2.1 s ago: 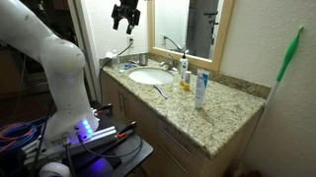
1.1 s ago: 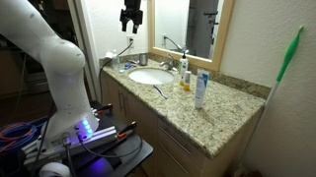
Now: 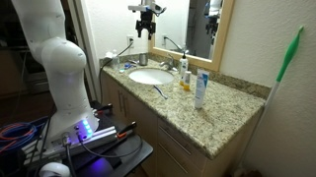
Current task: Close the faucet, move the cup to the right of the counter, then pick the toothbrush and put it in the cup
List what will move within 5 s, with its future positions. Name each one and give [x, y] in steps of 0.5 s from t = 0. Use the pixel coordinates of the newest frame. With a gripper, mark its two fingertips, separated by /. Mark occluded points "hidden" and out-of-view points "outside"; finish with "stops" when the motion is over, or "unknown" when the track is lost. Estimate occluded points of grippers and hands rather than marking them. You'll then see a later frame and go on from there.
gripper: [150, 40]/[140, 38] [161, 45]/[151, 42] [167, 51]/[158, 48] [170, 54]/[161, 51] [168, 55]/[160, 52] [170, 58]/[162, 55] [171, 58]/[167, 57] [169, 59]/[167, 58] [167, 61]/[165, 60] stops

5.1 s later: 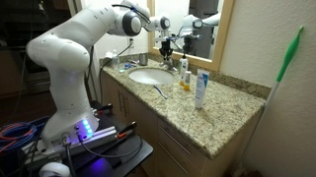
gripper: [168, 60]/[165, 60] [168, 63]/[161, 61] [168, 61]/[161, 60] [168, 61]/[161, 60] [168, 61]/[165, 61] [168, 61]/[165, 61] [168, 61]/[165, 61] [168, 61]/[165, 61] [168, 62]/[162, 62] [169, 61]/[160, 61] [169, 51]/[160, 52]

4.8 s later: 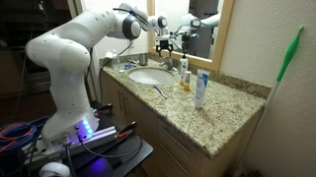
steel cup: [143, 59] [143, 59] [143, 59] [143, 59] [143, 59] [143, 59] [143, 59] [143, 56] [142, 49] [142, 44] [141, 41]
gripper: [170, 56]/[160, 57] [169, 47]/[160, 48] [160, 46]/[151, 48] [152, 44]/[143, 46] [152, 51]/[143, 51] [152, 54]/[144, 54] [151, 57]/[144, 56] [147, 57]/[145, 57] [145, 51]/[145, 51] [145, 39]/[144, 39] [144, 37]/[144, 37]

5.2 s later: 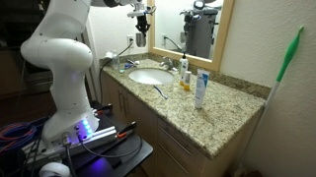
steel cup: [141, 40] [142, 44] [143, 49] [143, 53] [142, 54] [146, 54] [151, 58] [157, 61] [162, 66] [164, 74] [166, 78]
gripper: [145, 37]/[145, 37] [146, 42]/[146, 42] [149, 44]/[148, 44] [149, 51]/[148, 50] [145, 54]/[144, 53] [147, 53]/[147, 53] [152, 57]/[152, 57] [153, 59]/[153, 59] [159, 65]/[159, 65] [160, 72]/[161, 72] [161, 77]/[162, 77]

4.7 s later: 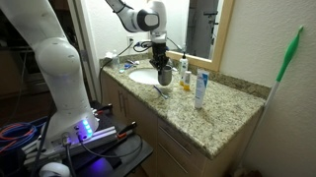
steel cup: [165, 75] [166, 78] [171, 75] [171, 78] [171, 80] stops
gripper: [160, 74]/[161, 74] [162, 77]/[162, 77] [167, 73]/[168, 73] [167, 76]/[168, 76] [165, 78]/[167, 77] [162, 71]/[170, 68] [148, 64]/[159, 59] [141, 69]/[153, 63] [145, 74]/[158, 71] [148, 79]/[162, 76] [150, 86]/[163, 83]

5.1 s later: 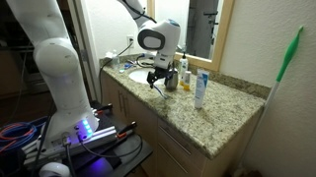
gripper: [152, 88]/[165, 85] [155, 91]/[167, 89] [153, 95]/[165, 91] stops

